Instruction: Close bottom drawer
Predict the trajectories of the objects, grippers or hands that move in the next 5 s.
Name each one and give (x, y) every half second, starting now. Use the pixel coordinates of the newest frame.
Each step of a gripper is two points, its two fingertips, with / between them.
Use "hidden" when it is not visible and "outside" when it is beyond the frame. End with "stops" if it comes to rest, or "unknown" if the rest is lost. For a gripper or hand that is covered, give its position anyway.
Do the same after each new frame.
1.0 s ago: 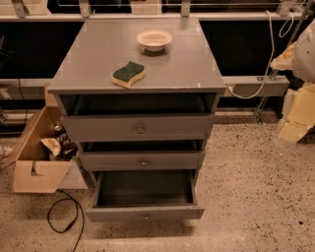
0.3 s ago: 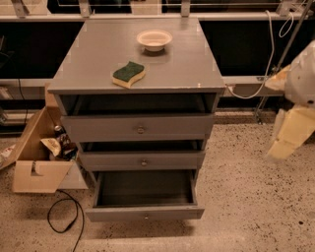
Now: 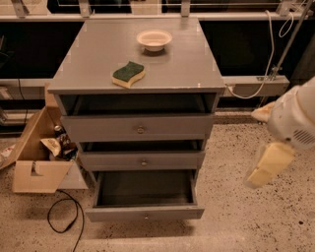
robot gripper with yellow fingers: (251, 115)/(250, 186) (247, 123)/(243, 193) (235, 132)/(233, 197) (222, 141)/(224, 201) (216, 153)/(220, 208) (210, 164)/(215, 216) (203, 181)/(209, 229) (195, 201)/(198, 232) (190, 220)/(191, 225) (189, 221)/(190, 226) (187, 223)/(188, 228)

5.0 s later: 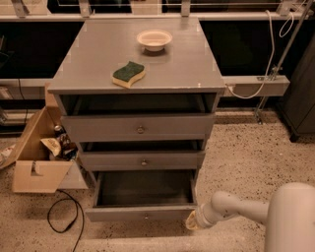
grey drawer with round knob: (145, 195) (145, 195) (145, 195) (145, 194) (145, 191) (145, 189) (145, 187) (145, 184) (145, 181) (145, 178) (145, 176)
robot gripper with yellow fingers: (187, 223)/(188, 228) (183, 220)/(184, 225) (179, 218)/(180, 222) (177, 214)/(178, 218) (176, 210)/(177, 214) (174, 206)/(175, 210) (175, 203)/(176, 208) (175, 200)/(176, 205) (176, 195)/(177, 199) (176, 190)/(177, 194) (175, 186)/(176, 190)

